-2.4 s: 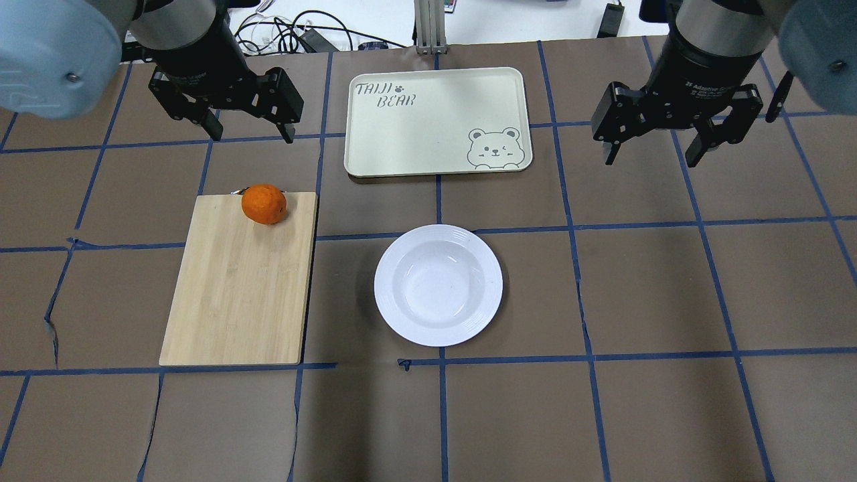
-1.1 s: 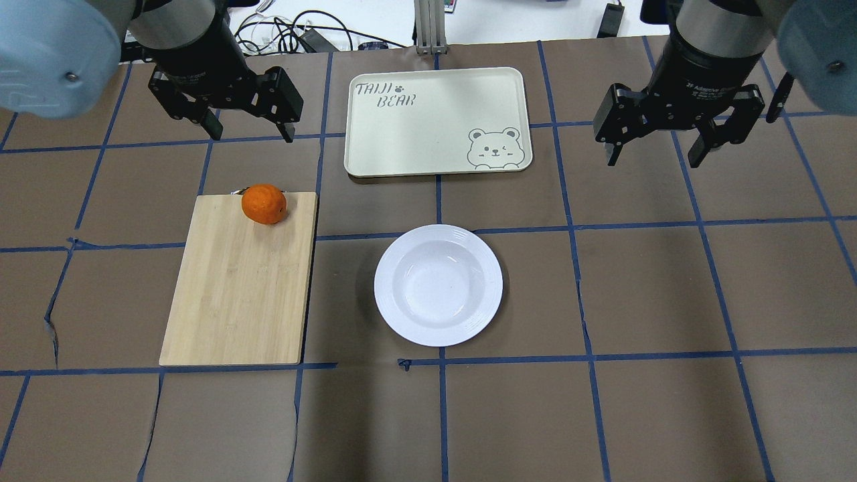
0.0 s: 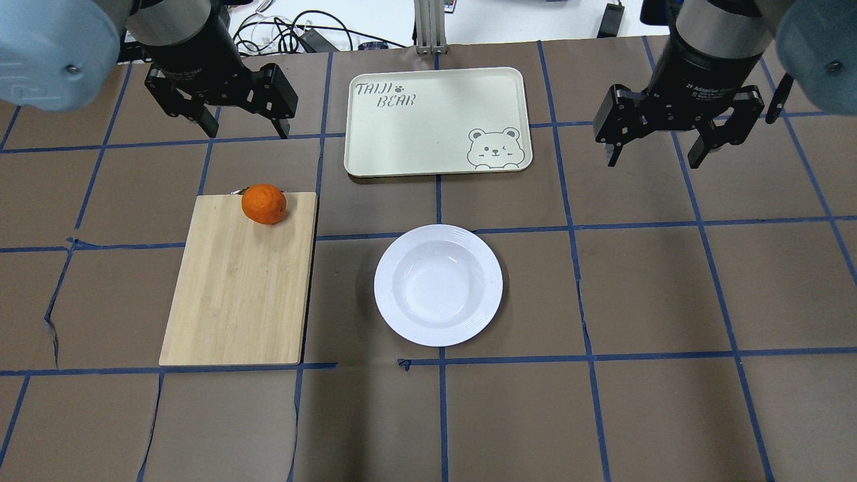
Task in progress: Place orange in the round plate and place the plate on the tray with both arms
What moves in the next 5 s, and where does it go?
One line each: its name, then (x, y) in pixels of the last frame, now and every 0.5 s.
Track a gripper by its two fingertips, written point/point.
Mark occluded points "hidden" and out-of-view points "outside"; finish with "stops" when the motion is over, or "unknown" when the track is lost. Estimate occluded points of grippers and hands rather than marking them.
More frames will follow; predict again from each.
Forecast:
orange: (264, 204) (264, 204) (264, 204) (264, 204) (266, 201) (270, 197) (339, 223) (405, 271) (446, 295) (449, 289) (451, 288)
robot's left gripper: (219, 133)/(284, 134) (226, 138)/(284, 140) (242, 162)/(290, 167) (244, 187)/(288, 196) (247, 199)/(284, 207) (254, 194)/(290, 199) (337, 217)/(376, 212) (418, 275)/(458, 269) (427, 301)/(466, 296) (426, 286)/(470, 280) (401, 256)/(455, 247)
robot's right gripper: (613, 161)/(687, 164) (613, 163)/(687, 166) (613, 164)/(688, 166) (613, 164)/(687, 167) (613, 165)/(687, 167) (613, 166)/(687, 168) (612, 167)/(686, 170) (614, 171)/(687, 173) (613, 178)/(684, 180) stops

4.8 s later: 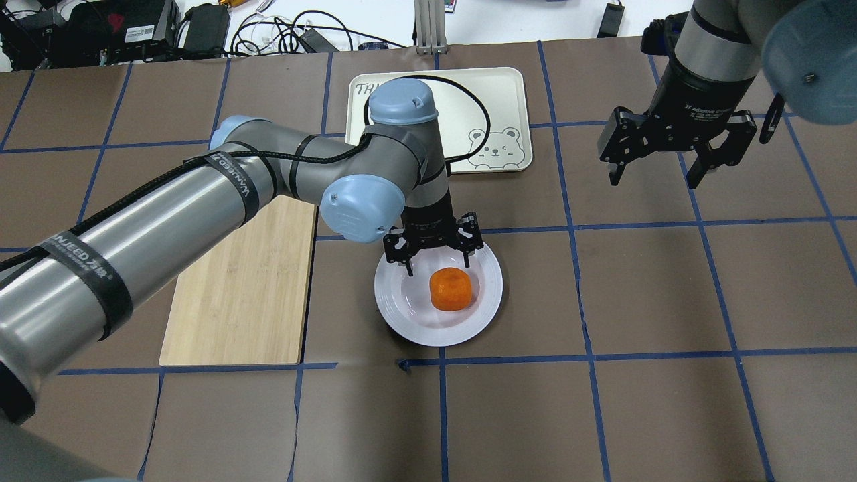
robot's left gripper: (414, 272)/(465, 263) (375, 233)/(434, 222) (284, 176)/(350, 166) (203, 141)/(269, 135) (197, 138)/(264, 130) (195, 142)/(262, 134) stops
robot's right gripper: (615, 181)/(686, 184) (598, 177)/(661, 185) (577, 190)/(628, 200) (536, 216)/(575, 227) (510, 228)/(544, 241) (481, 247)/(514, 256) (468, 256)/(501, 264) (465, 258)/(497, 264) (466, 262)/(487, 267) (467, 262)/(484, 266) (473, 263)/(477, 264)

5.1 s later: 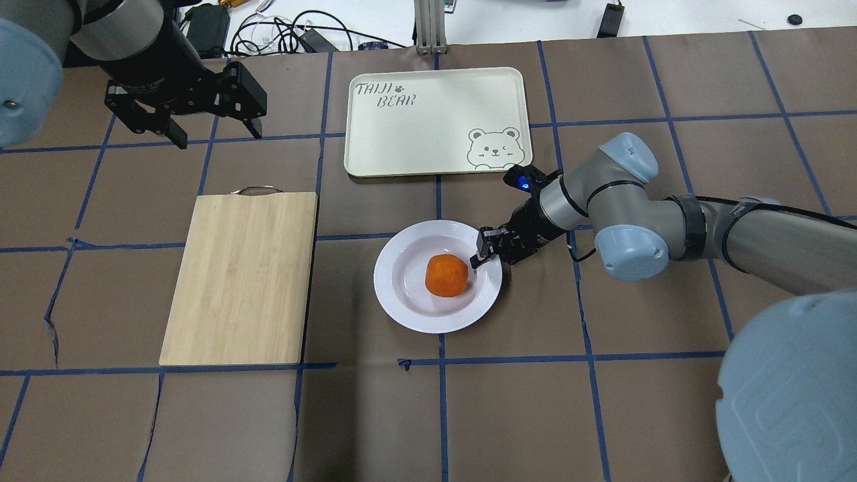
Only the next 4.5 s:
orange: (447, 274) (440, 250) (436, 236) (432, 174) (429, 126) (423, 115) (419, 113) (429, 123) (442, 134) (438, 131)
white round plate: (438, 276) (437, 264) (431, 219) (428, 160) (429, 119) (435, 117) (437, 121) stops
robot's right gripper: (473, 263)/(477, 264) (474, 251)/(476, 252) (467, 205)/(469, 205) (462, 147)/(464, 148) (466, 115)/(468, 116) (471, 113)/(473, 114) (468, 116)/(476, 121) (474, 103)/(503, 115) (511, 85)/(555, 96) (562, 105)/(620, 110)

